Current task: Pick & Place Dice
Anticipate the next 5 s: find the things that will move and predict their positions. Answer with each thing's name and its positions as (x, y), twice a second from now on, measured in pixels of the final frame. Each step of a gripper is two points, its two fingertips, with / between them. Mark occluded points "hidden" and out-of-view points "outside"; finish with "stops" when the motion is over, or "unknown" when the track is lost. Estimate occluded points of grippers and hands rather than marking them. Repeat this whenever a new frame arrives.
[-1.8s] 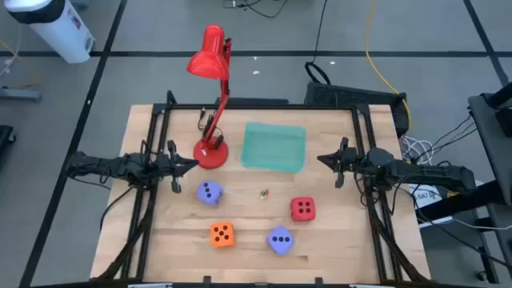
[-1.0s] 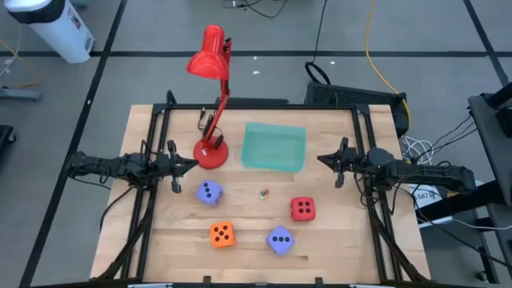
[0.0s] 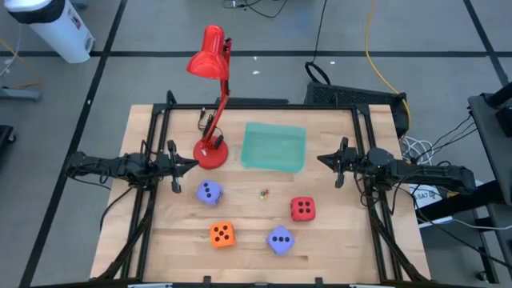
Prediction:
robot's left gripper: (199, 162)/(199, 163) (199, 162)/(199, 163) (199, 162)/(199, 163) (199, 162)/(199, 163) (199, 162)/(199, 163) (199, 162)/(199, 163) (195, 156)/(195, 158) (194, 156)/(194, 157) (198, 155)/(198, 157) (197, 153)/(197, 154) (196, 149)/(197, 151)

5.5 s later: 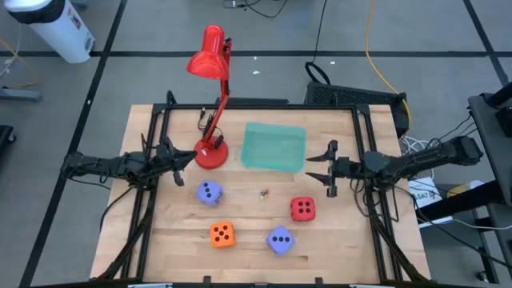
red die: (302, 209) (302, 209) (302, 209) (302, 209) (302, 209) (302, 209) (302, 208) (302, 208) (301, 206) (301, 202) (300, 198)
robot's right gripper: (305, 172)/(306, 160) (299, 189)/(301, 164) (299, 212)/(299, 189) (302, 217)/(302, 195) (303, 218)/(303, 196) (303, 217)/(302, 195) (305, 218)/(304, 195) (304, 220)/(302, 199) (302, 214)/(300, 192) (300, 210)/(298, 188) (303, 207)/(302, 185)

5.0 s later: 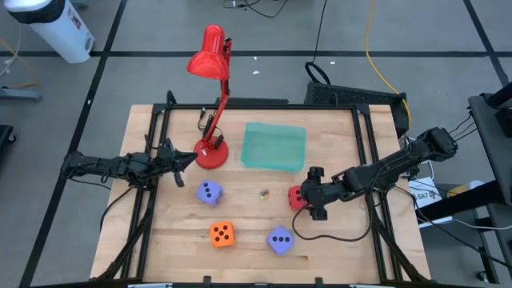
red die: (300, 198) (298, 198) (298, 201) (298, 205) (299, 209) (300, 210) (299, 212) stops
robot's right gripper: (303, 207)/(302, 185) (299, 208)/(298, 187) (303, 221)/(298, 199) (301, 222)/(296, 200) (301, 219)/(296, 198) (303, 217)/(304, 195) (298, 224)/(293, 201) (296, 225)/(292, 202) (295, 221)/(295, 198) (297, 222)/(304, 200) (298, 218)/(307, 198)

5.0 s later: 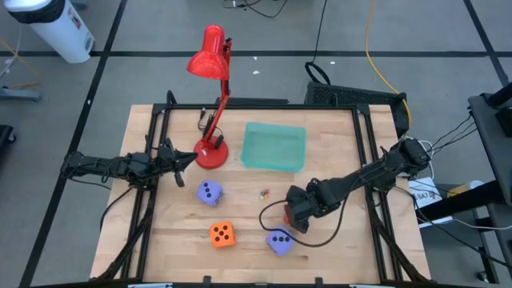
red die: (297, 214) (297, 214) (297, 214) (295, 214) (294, 212) (288, 192) (286, 160) (288, 148) (291, 148) stops
robot's left gripper: (198, 154)/(199, 155) (198, 154)/(199, 155) (198, 154)/(199, 155) (198, 154)/(199, 155) (198, 154)/(199, 155) (198, 154)/(199, 155) (198, 154)/(199, 155) (198, 154)/(199, 155) (198, 154)/(199, 155) (200, 157)/(200, 158) (221, 152)/(221, 152)
robot's right gripper: (298, 218)/(307, 198) (298, 222)/(306, 202) (298, 224)/(306, 204) (295, 226)/(301, 207) (295, 224)/(299, 204) (291, 208)/(295, 189) (285, 160)/(289, 141) (289, 158)/(291, 139) (291, 155)/(294, 136) stops

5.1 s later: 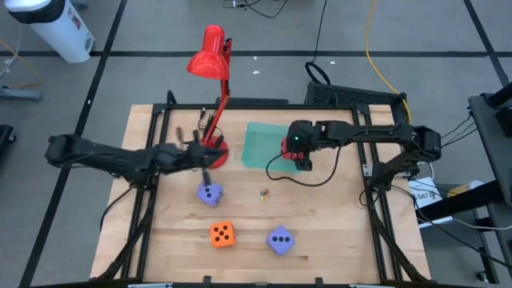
robot's left gripper: (230, 150)/(230, 151) (270, 147)/(270, 147) (281, 143)/(281, 143) (279, 141)/(279, 141) (274, 139)/(274, 139) (220, 140)/(220, 140) (212, 147)/(212, 147) stops
robot's right gripper: (293, 159)/(293, 139) (289, 159)/(289, 139) (285, 158)/(285, 138) (282, 158)/(283, 137) (285, 152)/(287, 131) (295, 161)/(294, 139) (300, 168)/(300, 147) (304, 174)/(303, 156) (305, 166)/(305, 165) (296, 167)/(296, 166) (281, 177)/(281, 176)

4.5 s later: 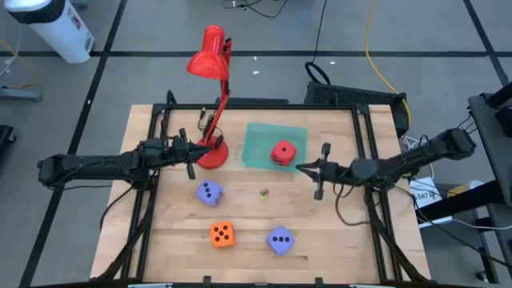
robot's right gripper: (296, 167)/(296, 166) (281, 177)/(281, 176) (276, 221)/(277, 206) (280, 248)/(276, 223) (284, 255)/(274, 232) (284, 254)/(272, 232) (285, 254)/(272, 234) (286, 258)/(272, 238) (285, 253)/(272, 233) (282, 248)/(271, 227) (284, 254)/(271, 232)

